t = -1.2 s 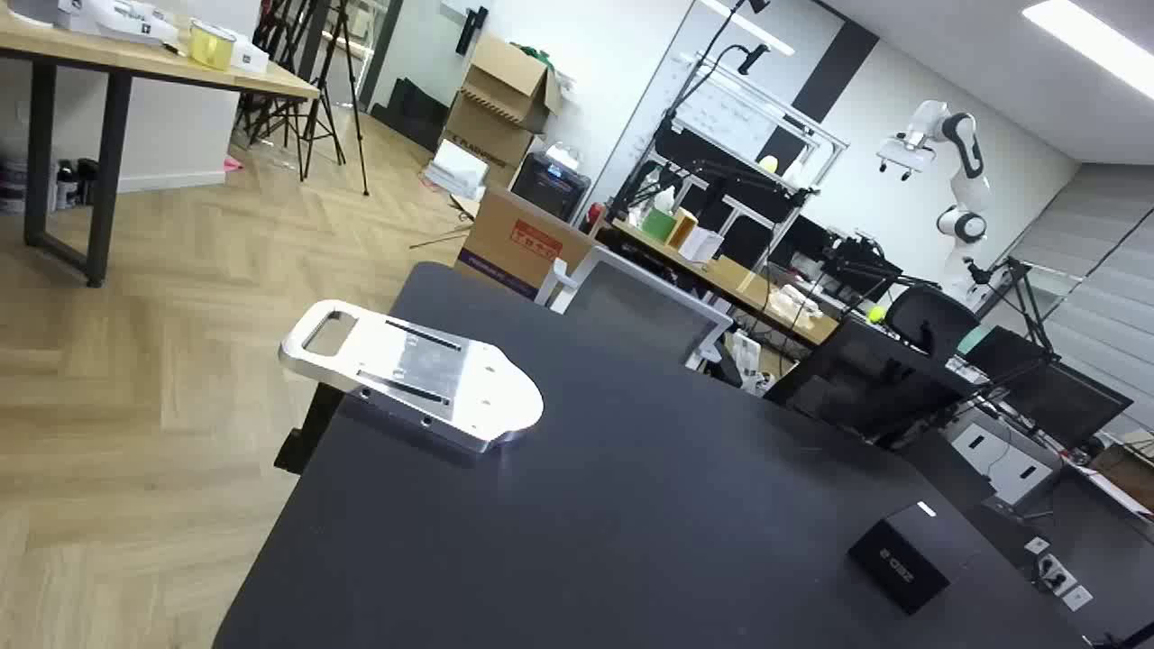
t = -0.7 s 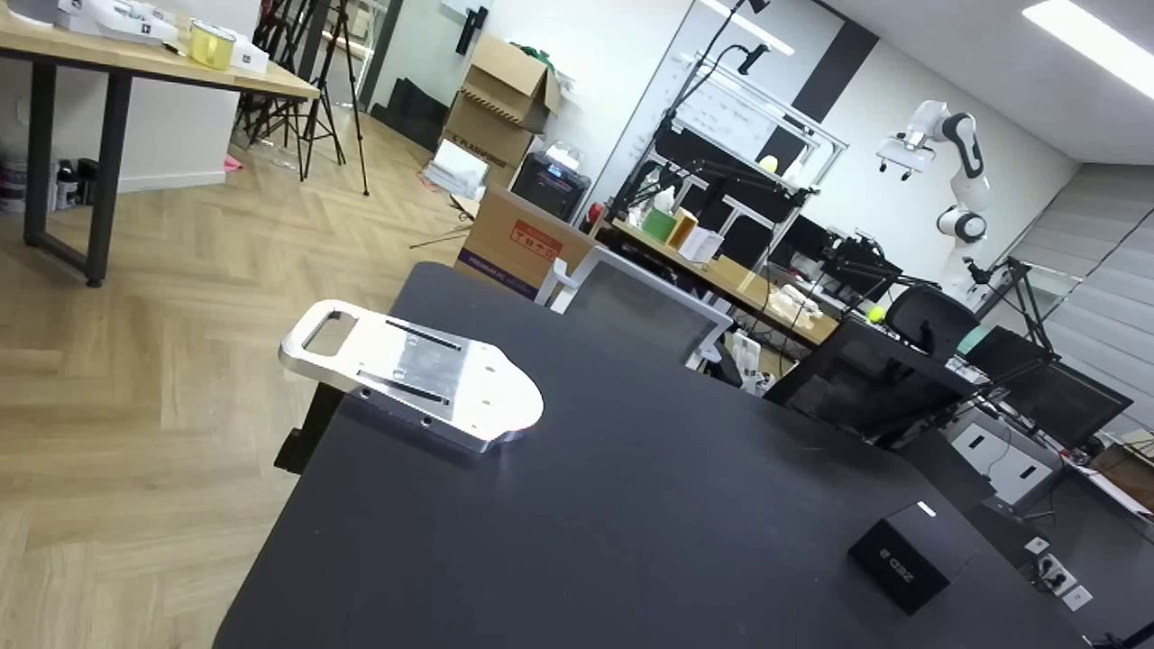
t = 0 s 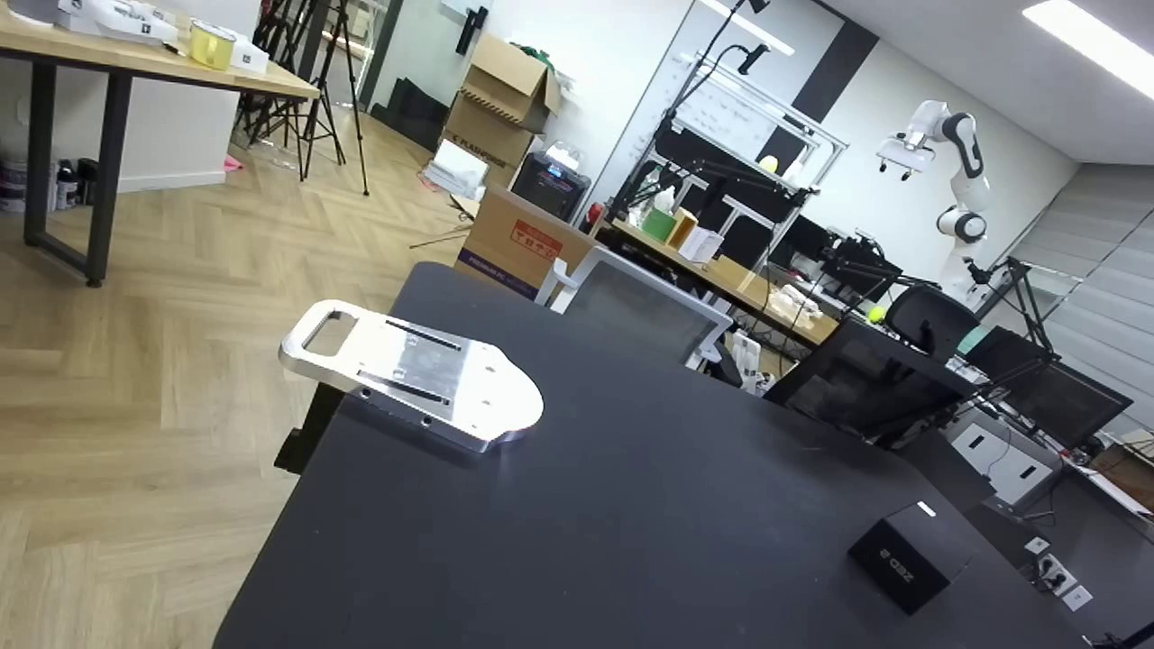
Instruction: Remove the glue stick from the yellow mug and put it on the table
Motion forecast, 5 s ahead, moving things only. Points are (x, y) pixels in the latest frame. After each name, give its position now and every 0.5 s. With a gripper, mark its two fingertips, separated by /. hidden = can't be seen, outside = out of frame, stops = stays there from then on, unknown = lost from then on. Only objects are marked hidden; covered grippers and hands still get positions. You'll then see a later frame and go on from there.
green and yellow glue stick: hidden hidden hidden hidden hidden hidden hidden hidden hidden (1086, 617) (1062, 560)
black robot gripper: outside outside outside outside outside outside outside outside outside (1115, 607)/(1110, 599) (1094, 551)/(1089, 544)

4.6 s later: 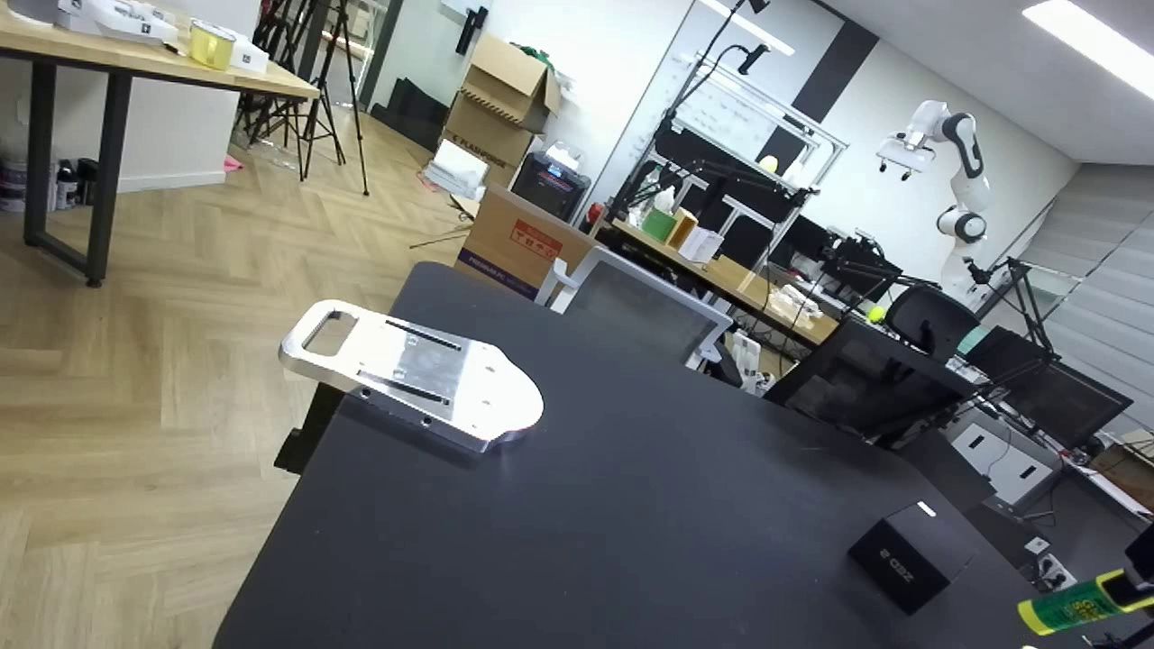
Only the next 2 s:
green and yellow glue stick: (1084, 600) (1054, 554) (992, 557) (935, 596) (878, 635)
black robot gripper: (1113, 591)/(1107, 584) (1086, 544)/(1081, 537) (1017, 539)/(1013, 530) (952, 582)/(951, 570) (887, 626)/(889, 609)

